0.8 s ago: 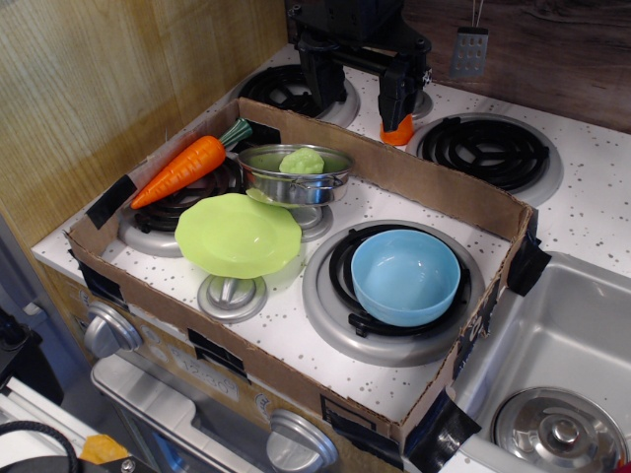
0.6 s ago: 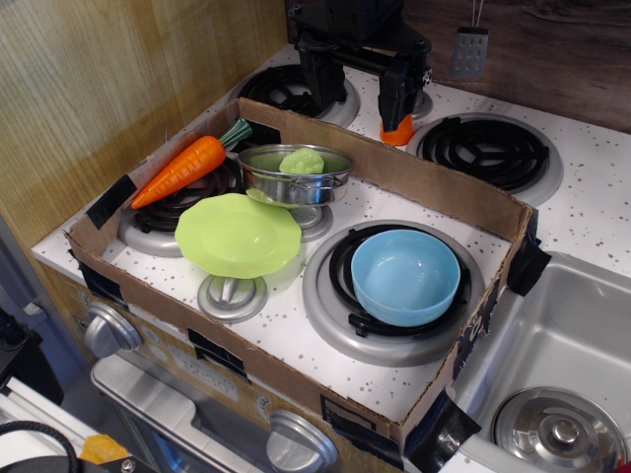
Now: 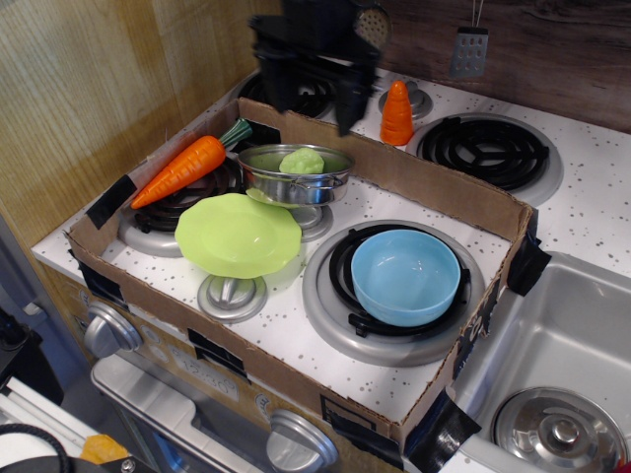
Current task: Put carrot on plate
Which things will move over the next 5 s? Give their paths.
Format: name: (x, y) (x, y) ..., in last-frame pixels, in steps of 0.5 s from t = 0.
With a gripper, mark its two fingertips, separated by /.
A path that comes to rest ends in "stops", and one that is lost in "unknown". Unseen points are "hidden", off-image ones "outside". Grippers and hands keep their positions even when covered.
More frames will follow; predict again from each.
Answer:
orange toy carrot with green stem: (188, 166) (188, 166) (188, 166) (190, 167) (193, 169) (195, 172) (194, 174) (193, 176) (162, 149) (157, 150) (199, 174)
black robot gripper: (283, 110)/(344, 135) (225, 90)/(277, 117) (179, 117)/(224, 141) (166, 137)/(206, 160) (175, 153)/(213, 175) (183, 167)/(218, 188) (183, 172)/(216, 192) (184, 177)/(214, 196) (152, 153)/(182, 171) (146, 154)/(185, 167) (182, 187)/(232, 188)

